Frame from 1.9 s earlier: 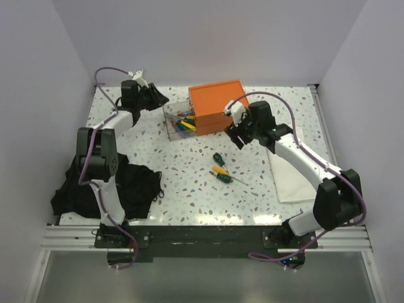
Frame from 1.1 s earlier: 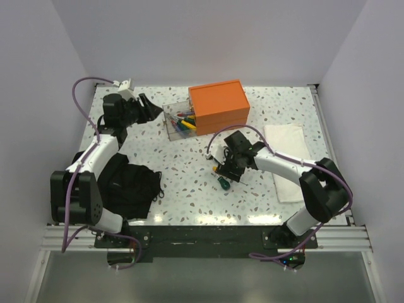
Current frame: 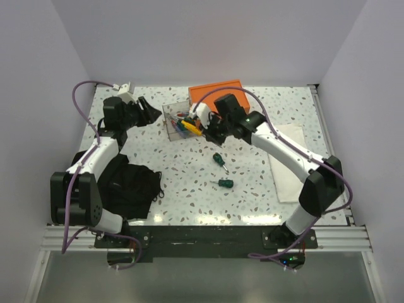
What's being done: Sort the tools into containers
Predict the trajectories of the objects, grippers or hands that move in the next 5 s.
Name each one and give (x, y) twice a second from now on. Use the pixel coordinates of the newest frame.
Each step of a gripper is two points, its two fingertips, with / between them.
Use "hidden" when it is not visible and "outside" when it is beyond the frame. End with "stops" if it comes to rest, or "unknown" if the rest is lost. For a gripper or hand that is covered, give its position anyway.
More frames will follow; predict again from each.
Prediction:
yellow-handled screwdriver: (199, 133) (173, 106) (172, 110) (185, 119) (186, 120) (187, 120) (187, 120) (187, 120) hidden hidden hidden
clear drawer with assorted long screwdrivers: (181, 121) (181, 121) (181, 121) (181, 121) (181, 121) (181, 121) (181, 121) (182, 120) (203, 116) hidden hidden
robot's left gripper: (152, 114)/(161, 112) (133, 111)/(142, 109) (131, 117)/(140, 114) (142, 123)/(145, 122) (154, 112)/(154, 112) (171, 112)/(171, 112) (164, 101)/(164, 101) (164, 114)/(164, 114) (189, 114)/(189, 114) (175, 124)/(182, 123) (178, 110)/(188, 108)
robot's right gripper: (207, 139)/(208, 139) (176, 112)/(176, 111) (177, 114)/(178, 114) (179, 108)/(186, 102) (230, 82)/(230, 82) (226, 88)/(226, 88) stops

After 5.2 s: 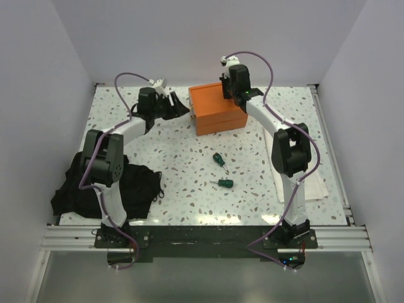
green screwdriver with orange cap: (220, 161) (220, 161) (220, 161) (220, 161) (220, 161) (220, 161) (219, 161) (218, 162) (218, 154) (211, 131) (187, 95)
clear plastic drawer: hidden hidden hidden (191, 107) (175, 109) stops
robot's left gripper: (180, 112)/(189, 110) (184, 110)/(192, 108) (184, 109)/(192, 107) (154, 114)/(163, 110) (152, 109)/(160, 105) (196, 113)/(202, 122) (216, 145)/(211, 158) (225, 155)/(219, 167) (223, 161)/(221, 166) (217, 128)/(217, 134) (182, 91)/(187, 93)

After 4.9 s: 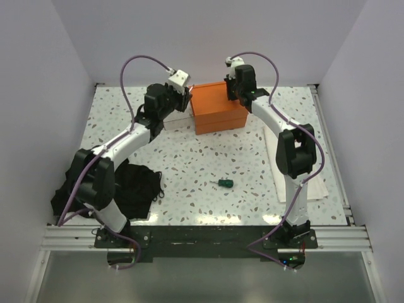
green screwdriver with orange cap: (187, 95) hidden (186, 111) (186, 111) (186, 111) (186, 111) (186, 111) (186, 111) (191, 113) stops
stubby green screwdriver: (223, 183) (223, 183) (223, 183) (223, 183) (223, 183) (221, 180) (209, 139) (185, 94) (177, 102) (175, 107) (177, 107)
robot's left gripper: (187, 92)/(192, 95) (181, 95)/(189, 97) (208, 109)/(211, 121) (214, 167)/(210, 179) (231, 172)/(231, 184) (228, 175)/(228, 182) (211, 126)/(214, 132) (183, 83)/(190, 84) (174, 85)/(186, 86) (146, 94)/(146, 94) (160, 111)/(160, 111)

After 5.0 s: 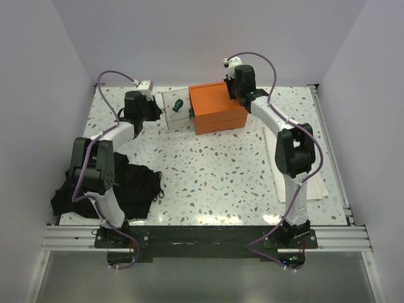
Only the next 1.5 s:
robot's left gripper: (162, 111)/(162, 111) (191, 110)/(191, 110) (184, 115)/(186, 115) (153, 106)/(172, 107)
robot's right gripper: (232, 90)/(232, 90) (233, 90)/(233, 90) (235, 89)/(235, 89) (239, 108)/(253, 104)

